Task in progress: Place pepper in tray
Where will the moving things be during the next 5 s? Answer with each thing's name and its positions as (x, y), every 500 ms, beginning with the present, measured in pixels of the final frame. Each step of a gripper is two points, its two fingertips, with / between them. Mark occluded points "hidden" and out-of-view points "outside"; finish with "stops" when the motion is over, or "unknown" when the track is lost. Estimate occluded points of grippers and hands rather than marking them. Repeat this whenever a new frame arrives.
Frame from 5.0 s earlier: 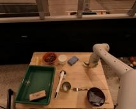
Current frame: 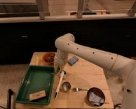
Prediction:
green chili pepper: (57, 71) (56, 72) (55, 73) (54, 73) (52, 74) (51, 75) (50, 75) (49, 76) (48, 77) (47, 77) (45, 78)
robot gripper: (56, 72)/(59, 72) (55, 72)/(58, 73) (54, 73)/(57, 73) (53, 74)/(56, 74) (51, 74)/(55, 75) (50, 75)/(54, 75) (49, 75)/(53, 76) (48, 76)/(52, 77) (47, 77)/(50, 77) (45, 77)/(49, 78) (44, 78)/(48, 78)

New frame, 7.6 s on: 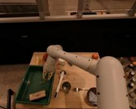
green chili pepper: (46, 79) (48, 80) (50, 81) stops
robot gripper: (44, 80)/(48, 80) (41, 78)/(50, 79) (38, 76)/(52, 78) (37, 75)/(54, 77) stops

